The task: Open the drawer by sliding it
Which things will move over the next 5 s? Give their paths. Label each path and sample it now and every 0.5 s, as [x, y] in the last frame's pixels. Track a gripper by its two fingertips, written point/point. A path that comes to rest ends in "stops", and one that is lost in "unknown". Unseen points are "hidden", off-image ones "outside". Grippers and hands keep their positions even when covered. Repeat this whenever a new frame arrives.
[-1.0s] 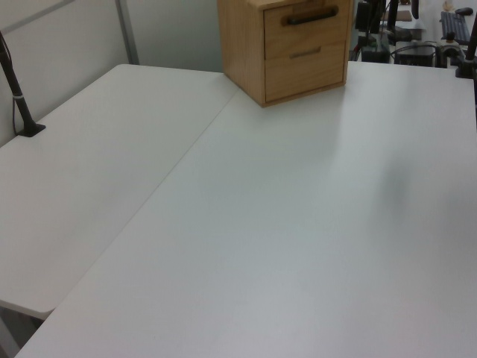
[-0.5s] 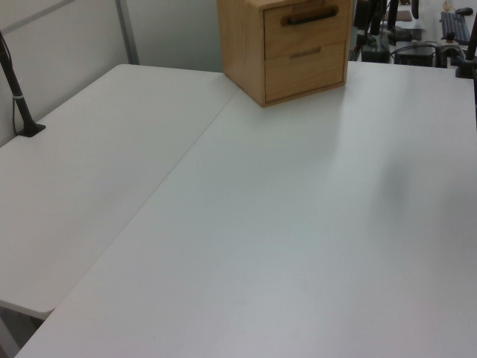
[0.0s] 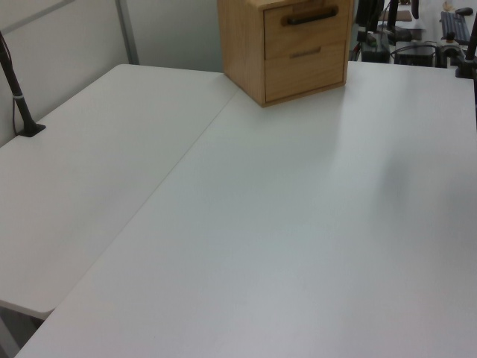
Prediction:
wooden drawer with black handle: [303, 26] [303, 26] [303, 26] [303, 26] [303, 26] [303, 26] [312, 30] [325, 35] [331, 38] stops
gripper: [371, 31]/[362, 40] [359, 24]/[365, 39] outside/[326, 22] [306, 13]/[310, 37] [305, 17]/[307, 22] [306, 17]/[307, 22] [319, 21]/[320, 25] [337, 29]/[338, 34] [354, 30]/[355, 31] [358, 41]/[363, 50] [376, 25]/[372, 36]

